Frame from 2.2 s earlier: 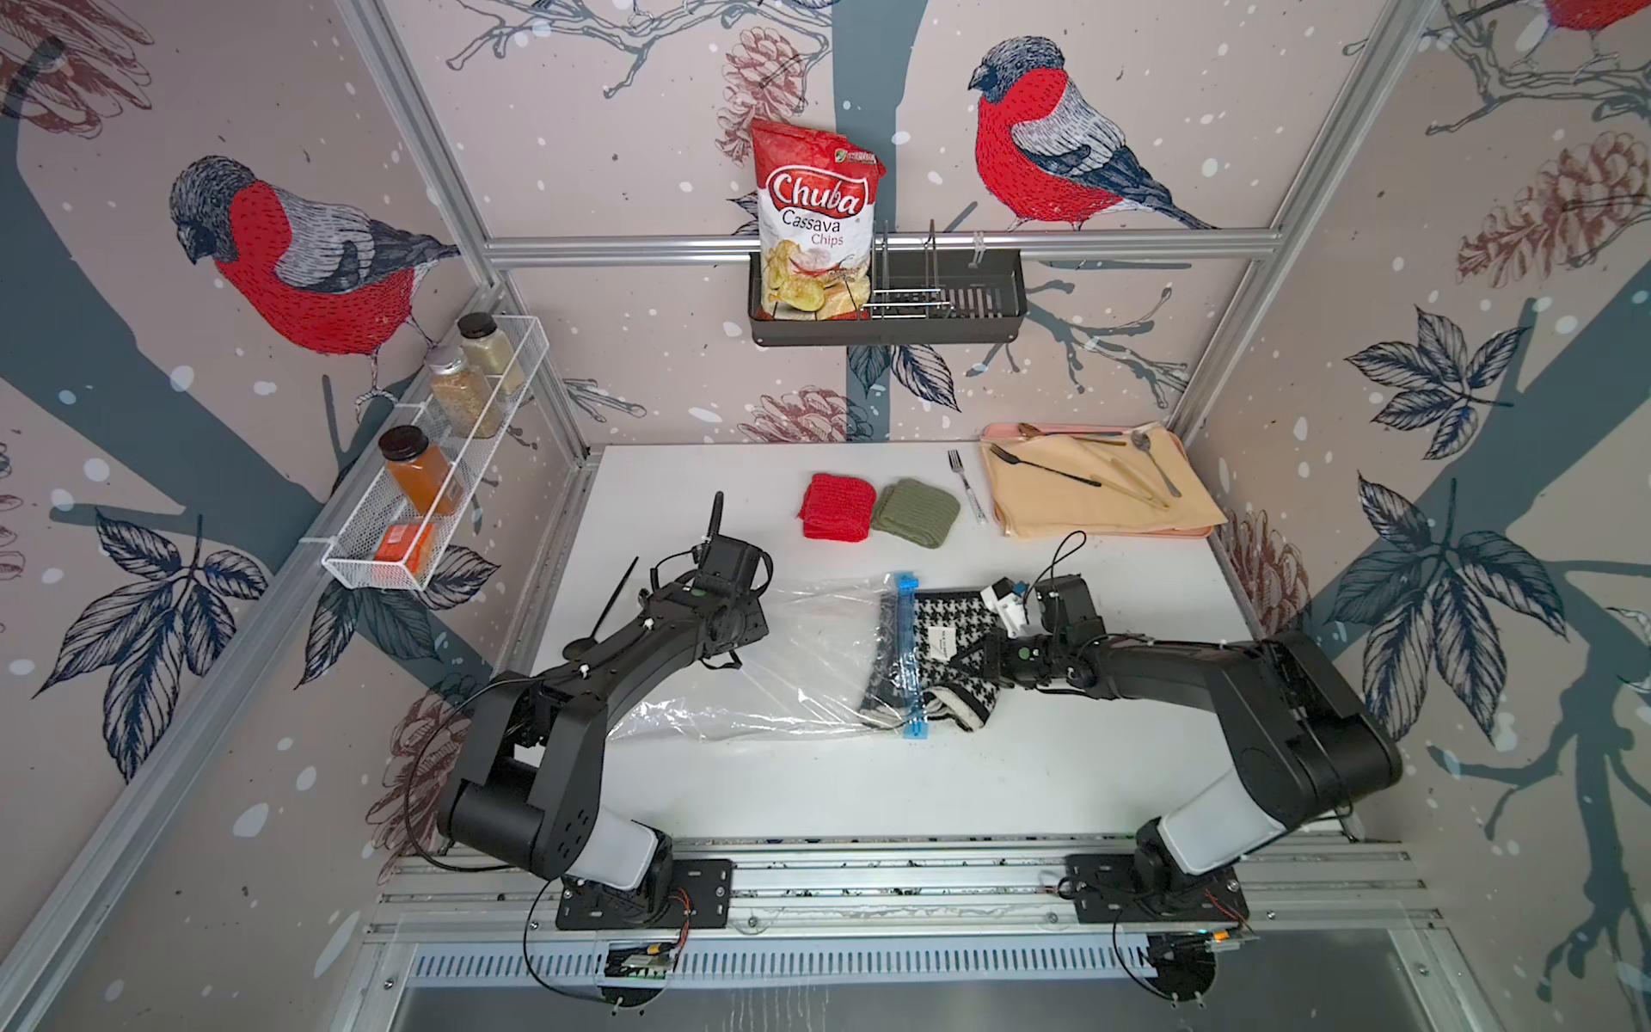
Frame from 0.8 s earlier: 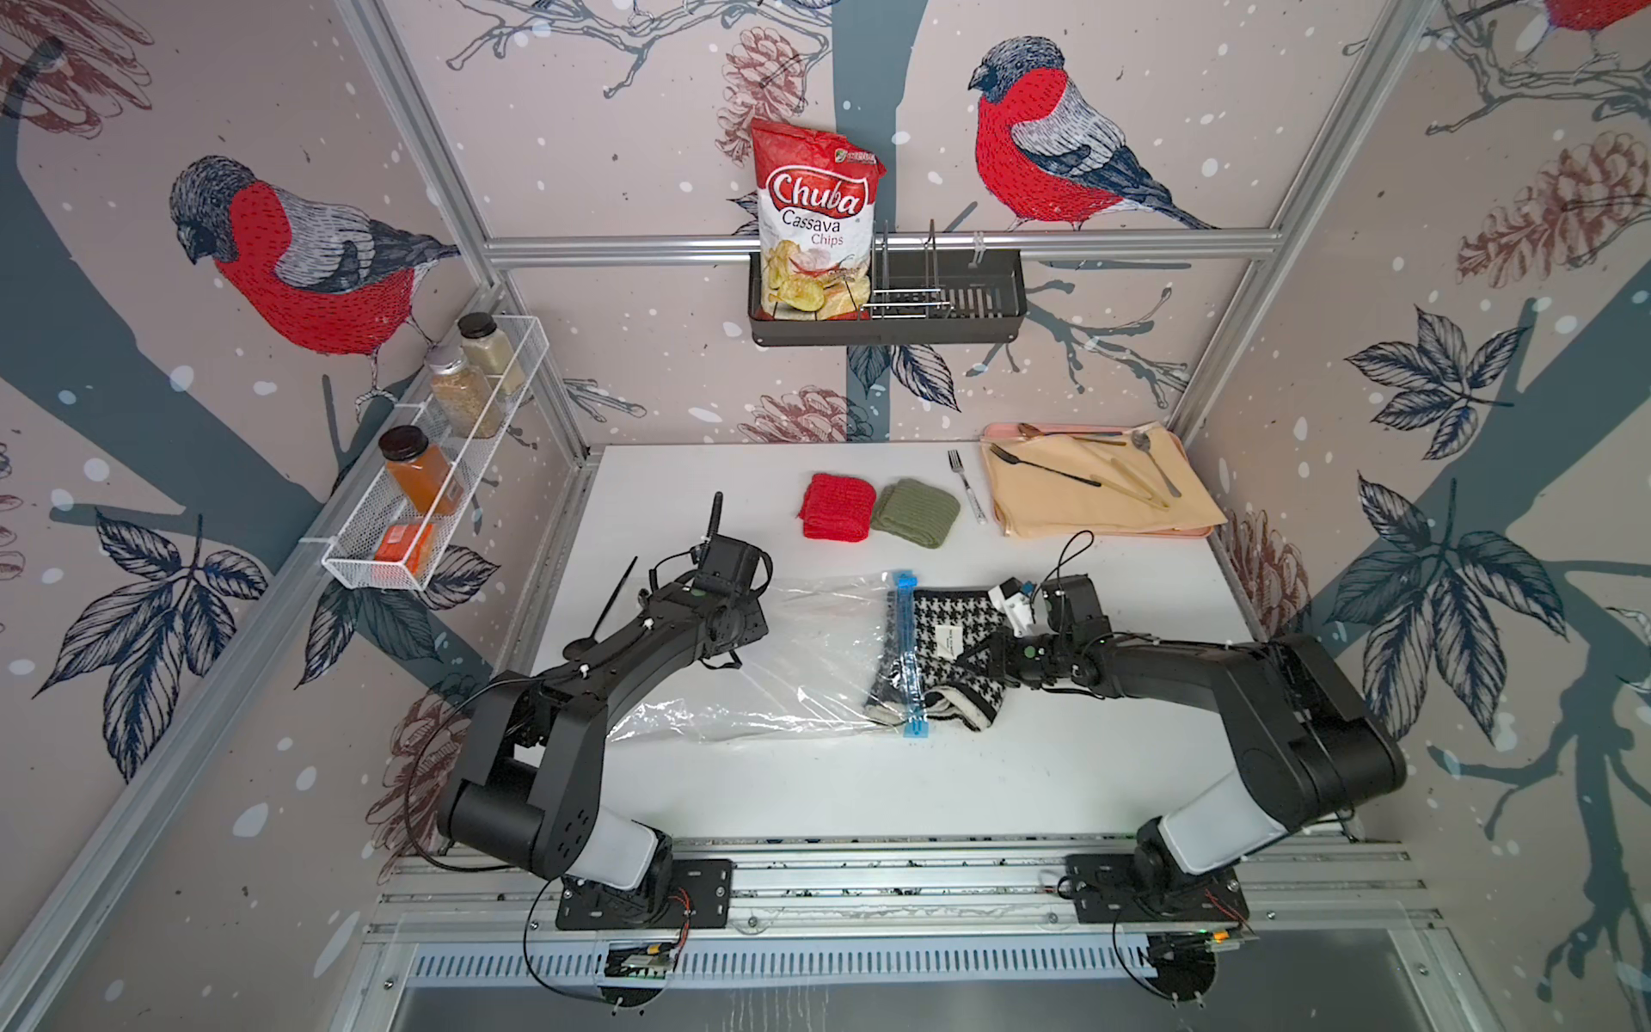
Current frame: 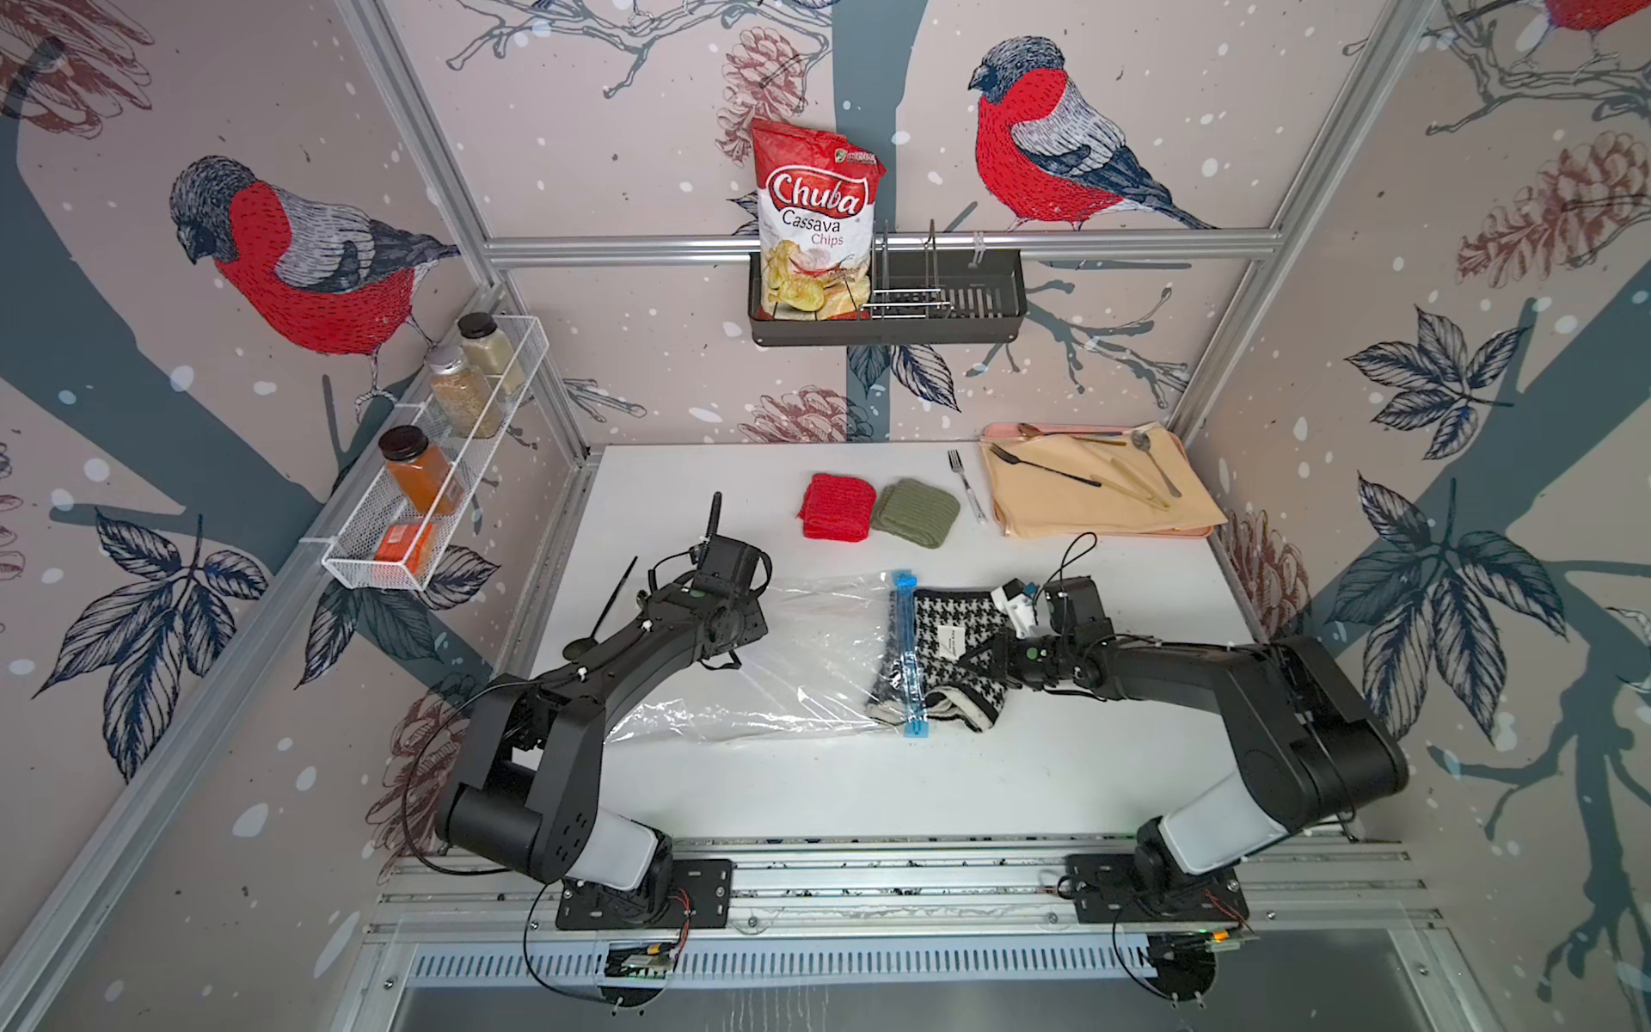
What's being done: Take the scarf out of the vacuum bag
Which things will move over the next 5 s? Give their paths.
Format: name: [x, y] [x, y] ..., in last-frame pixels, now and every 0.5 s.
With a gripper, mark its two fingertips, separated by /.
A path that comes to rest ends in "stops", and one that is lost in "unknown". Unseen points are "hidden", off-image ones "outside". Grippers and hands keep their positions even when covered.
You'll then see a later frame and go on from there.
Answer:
black and white houndstooth scarf: [942, 658] [942, 658] [944, 658] [947, 655] [950, 655] [953, 655] [955, 654] [960, 652] [971, 647] [985, 639] [998, 630]
robot's right gripper: [961, 662]/[965, 664] [962, 662]/[966, 664] [963, 662]/[967, 664] [965, 660]/[969, 662] [968, 659]/[972, 661] [970, 658]/[974, 660] [972, 658]/[976, 660] [977, 657]/[981, 659] [984, 652]/[988, 655] [1003, 644]/[1007, 647] [1017, 636]/[1021, 639]

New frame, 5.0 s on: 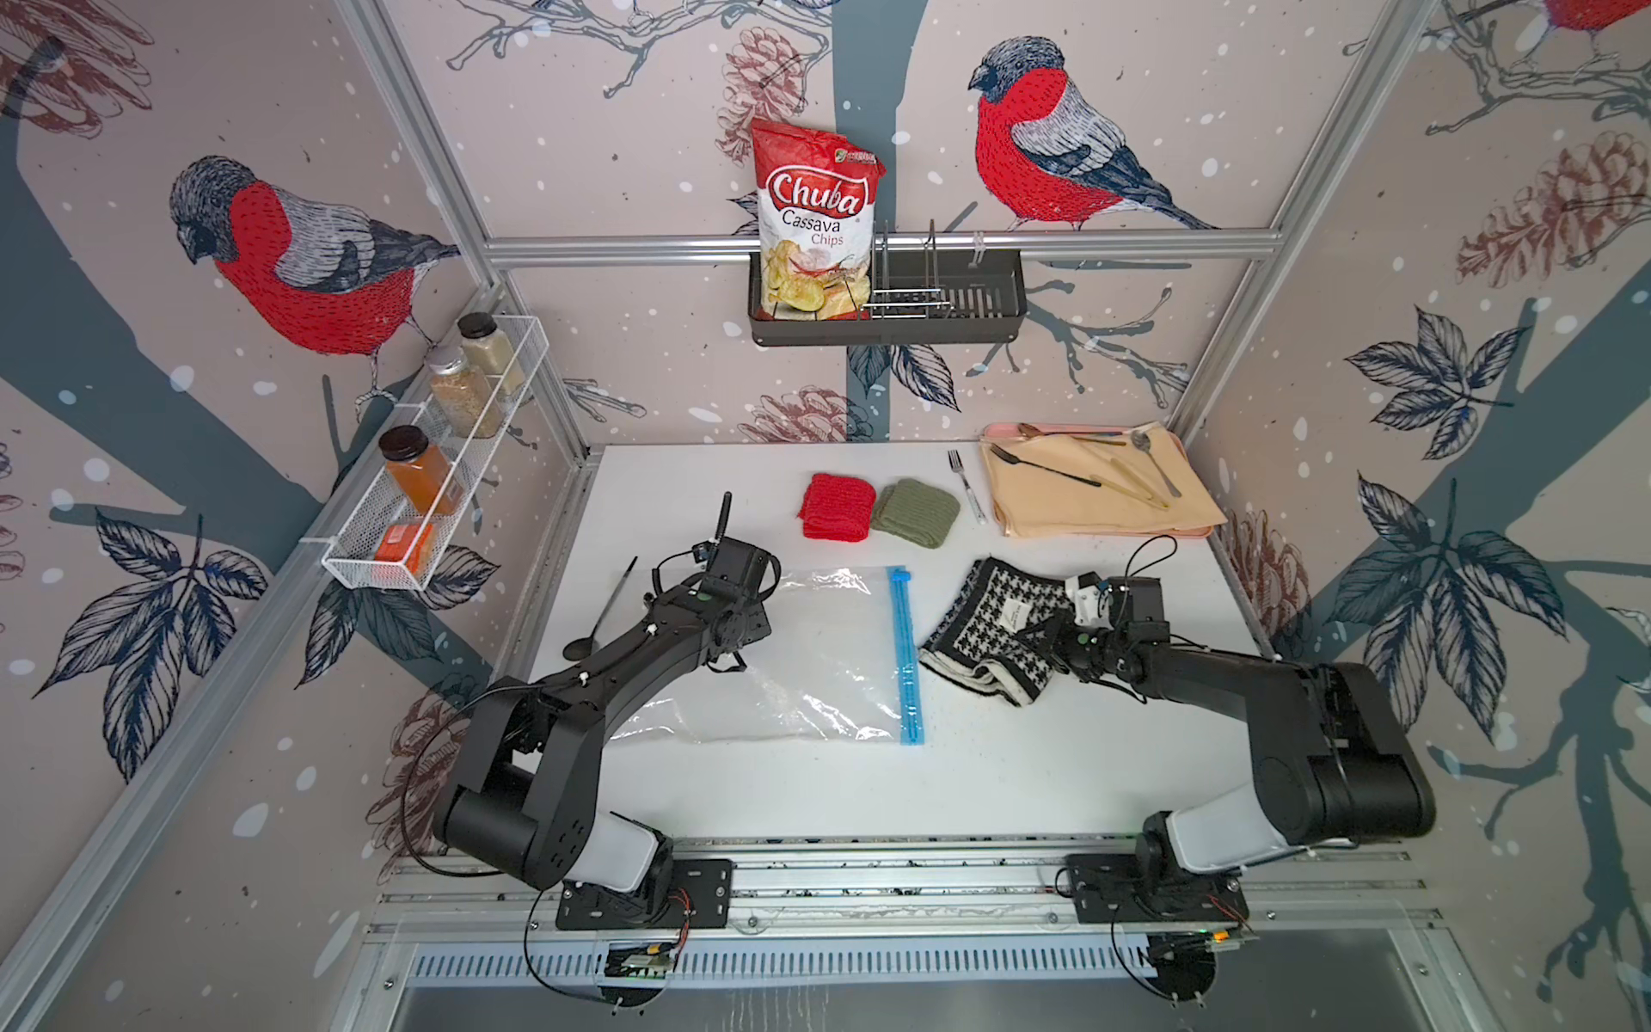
black and white houndstooth scarf: [998, 630] [1014, 624] [1024, 622] stops
robot's right gripper: [1017, 636]/[1021, 639] [1035, 629]/[1039, 633] [1041, 619]/[1057, 636] [1075, 589]/[1115, 623] [1051, 584]/[1071, 598] [1019, 611]/[1019, 611] [1006, 637]/[1006, 637] [1002, 614]/[1003, 615] [997, 650]/[997, 650] [1008, 618]/[1009, 619] [1021, 581]/[1021, 582]

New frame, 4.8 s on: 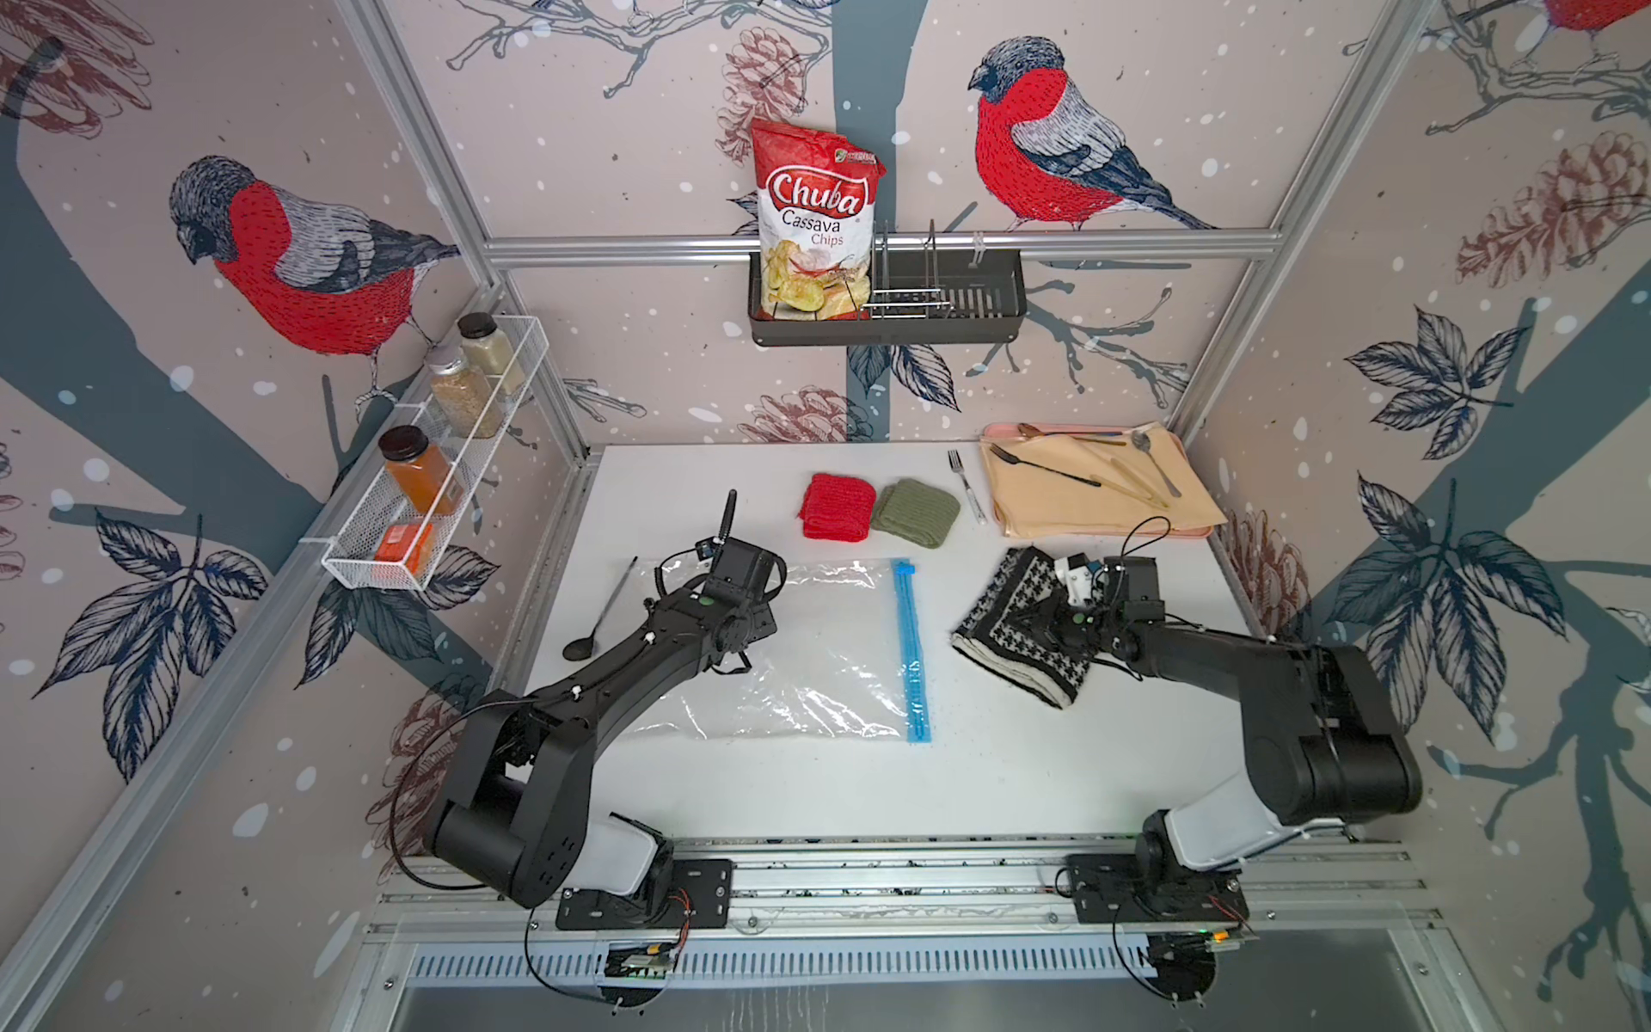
robot's right gripper: [1008, 616]/[1009, 617] [1022, 615]/[1022, 616] [1042, 582]/[1043, 583] [1046, 568]/[1046, 569] [1036, 584]/[1037, 585] [990, 498]/[991, 499] [909, 485]/[910, 485] [902, 515]/[903, 516] [893, 497]/[894, 498] [815, 500]/[816, 501] [812, 525]/[813, 525]

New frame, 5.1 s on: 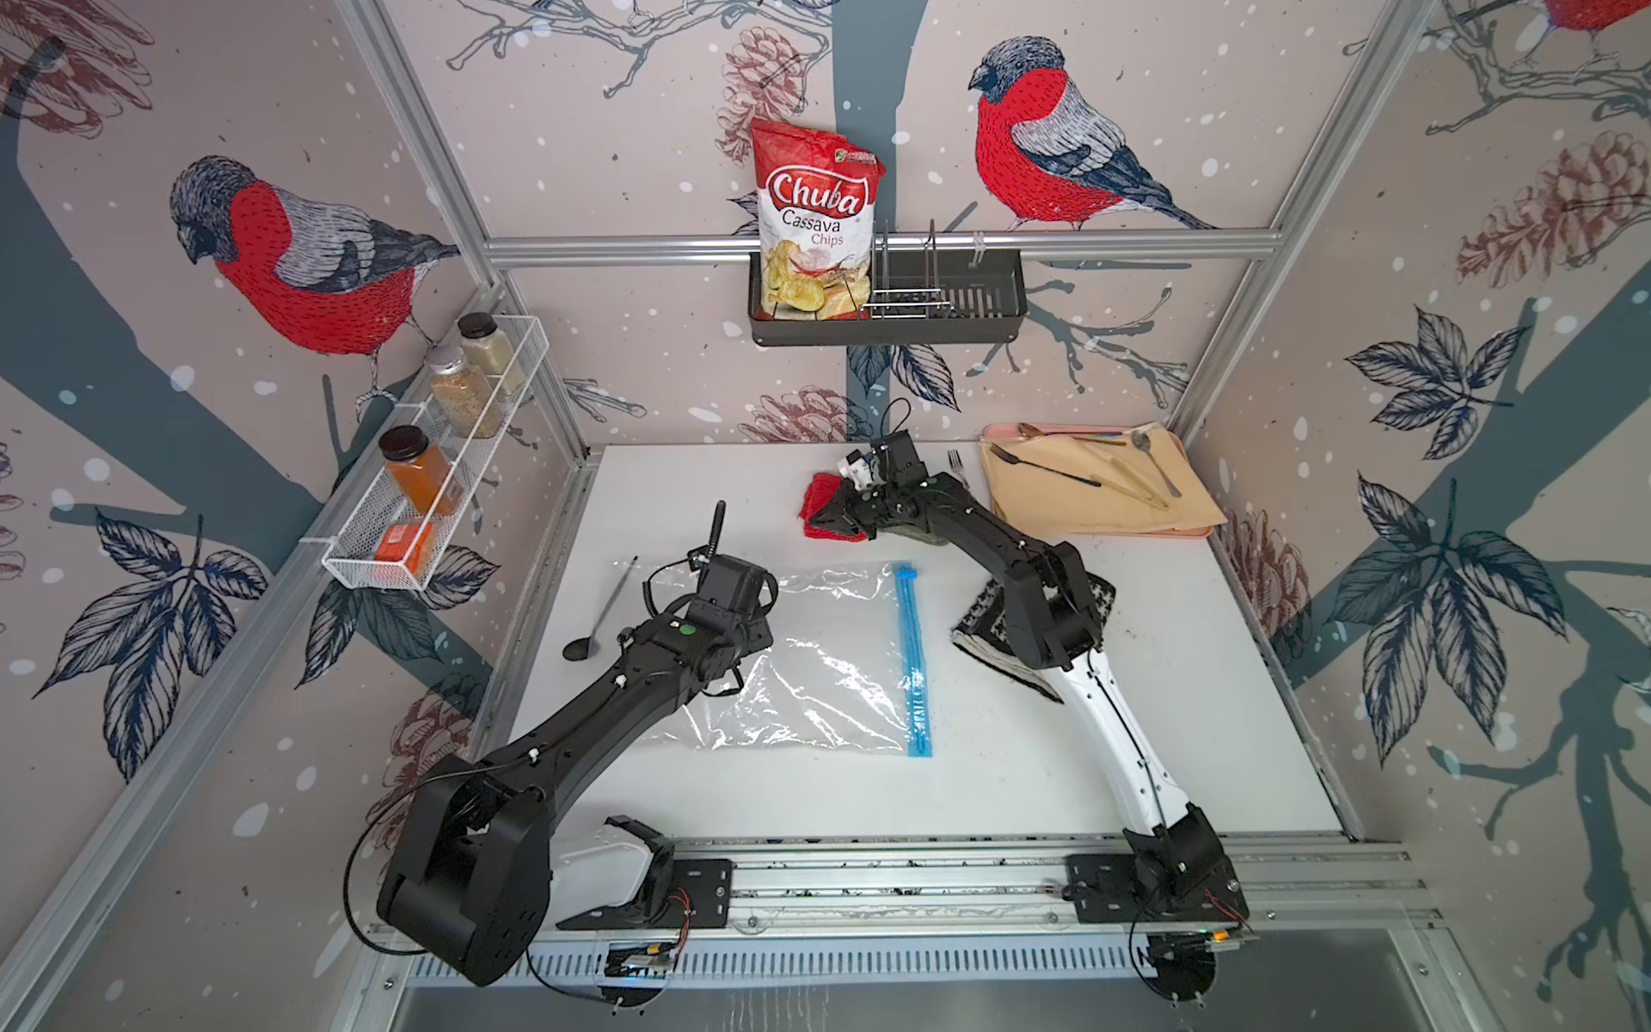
robot's left gripper: [729, 628]/[751, 620] [730, 625]/[752, 616] [729, 624]/[751, 616] [730, 624]/[752, 616] [731, 618]/[753, 610] [730, 601]/[762, 590] [720, 574]/[782, 555] [665, 582]/[736, 574] [632, 610]/[703, 602] [635, 618]/[700, 612] [619, 588]/[684, 573]
robot's right gripper: [807, 519]/[807, 520] [811, 508]/[811, 509] [814, 504]/[814, 505] [876, 459]/[877, 460] [911, 526]/[911, 526] [993, 460]/[1005, 466] [1186, 492]/[1255, 537] [1143, 588]/[1214, 620] [1125, 578]/[1193, 605] [1113, 577]/[1180, 599] [1108, 573]/[1172, 590]

